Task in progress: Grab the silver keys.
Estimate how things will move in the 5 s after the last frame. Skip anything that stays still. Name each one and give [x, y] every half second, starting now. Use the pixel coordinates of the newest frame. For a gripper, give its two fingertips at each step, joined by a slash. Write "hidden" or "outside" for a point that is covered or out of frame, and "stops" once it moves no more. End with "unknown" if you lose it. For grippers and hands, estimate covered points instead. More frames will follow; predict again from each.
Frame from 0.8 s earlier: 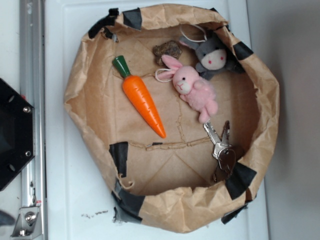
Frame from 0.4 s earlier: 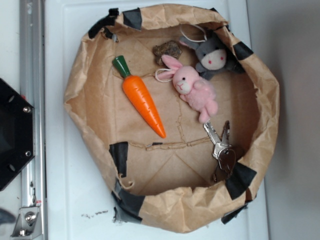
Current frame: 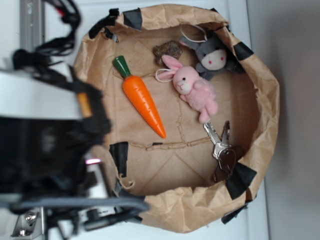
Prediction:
robot's right gripper: [53, 113]/[65, 187] [130, 106]/[145, 168] [158, 94]/[171, 144] [171, 111]/[181, 160] [171, 111]/[181, 160] [163, 117]/[169, 165] [178, 132]/[185, 177] [188, 145]/[198, 190] [188, 161]/[199, 206] [197, 164]/[210, 210] [205, 167]/[221, 211]

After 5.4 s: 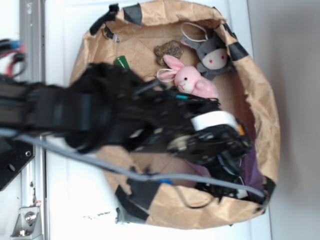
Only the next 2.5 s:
robot's right gripper: [214, 165]/[230, 209] [225, 154]/[237, 193] [227, 163]/[232, 180] [220, 166]/[224, 178] [205, 153]/[209, 166] [167, 101]/[173, 115]

